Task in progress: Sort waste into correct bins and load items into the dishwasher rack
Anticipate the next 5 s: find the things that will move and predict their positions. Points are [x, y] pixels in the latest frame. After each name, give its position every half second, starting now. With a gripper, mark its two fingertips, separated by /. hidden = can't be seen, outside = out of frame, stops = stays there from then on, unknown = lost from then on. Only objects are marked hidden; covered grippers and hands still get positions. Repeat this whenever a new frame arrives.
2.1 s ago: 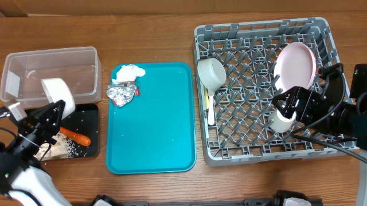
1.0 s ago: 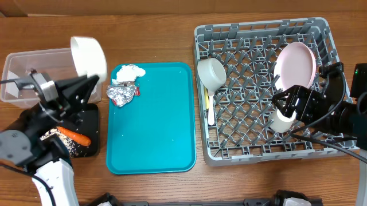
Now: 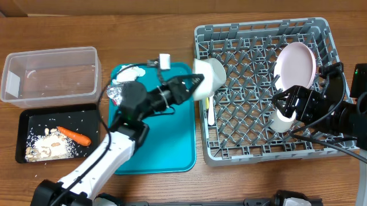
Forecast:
white bowl: [202, 79] [231, 89] [232, 92] [233, 97] [232, 97] [229, 96] [226, 99] [222, 103] [218, 108] stops
robot's left gripper: [205, 77]/[205, 77] [233, 86]/[233, 86] [233, 88]/[233, 88] [235, 93]/[235, 92] [234, 96]/[235, 95] [231, 98]/[232, 97] [221, 107]/[223, 106] [189, 114]/[202, 104] [144, 102]/[166, 98] [123, 92]/[148, 86] [122, 98]/[142, 94]

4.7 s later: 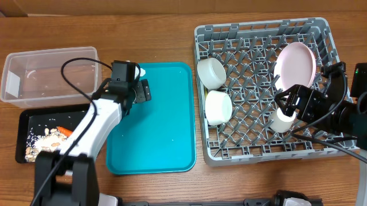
red and silver foil wrapper: hidden hidden hidden [112, 73] hidden [75, 82] [75, 82] [75, 82] [75, 82] hidden hidden
crumpled white napkin: [128, 76] [128, 76] [128, 76] [128, 76] [128, 76] [128, 76] [129, 76] [123, 66] [104, 65] [85, 80] hidden
robot's left gripper: [121, 94]/[144, 89] [125, 101]/[140, 98] [135, 103]/[135, 103] [120, 86]/[120, 86] [84, 74]/[90, 72] [115, 72]/[134, 70] [119, 72]/[137, 71] [130, 83]/[132, 83] [84, 58]/[86, 57] [76, 80]/[99, 73] [59, 105]/[100, 100]
robot's right gripper: [276, 99]/[302, 110] [276, 98]/[302, 109] [276, 99]/[302, 109] [276, 99]/[302, 110] [276, 100]/[302, 111] [276, 100]/[302, 111] [276, 100]/[302, 111] [276, 101]/[301, 112] [275, 102]/[301, 113] [276, 102]/[303, 113] [282, 114]/[314, 120]

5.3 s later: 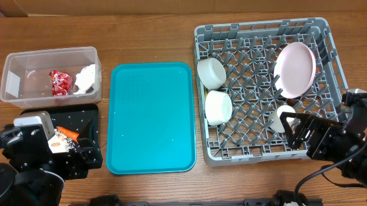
robot's left gripper: [47, 126]/[93, 121] [53, 136]/[97, 130] [54, 139]/[98, 133] [54, 140]/[98, 133] [54, 140]/[98, 133] [54, 140]/[98, 133] [53, 137]/[97, 131] [70, 117]/[111, 118] [94, 118]/[126, 120] [101, 120]/[132, 122] [101, 120]/[132, 122]
robot's right gripper: [281, 115]/[313, 122] [281, 118]/[314, 123] [262, 108]/[299, 83] [242, 133]/[270, 115] [242, 128]/[271, 113] stops

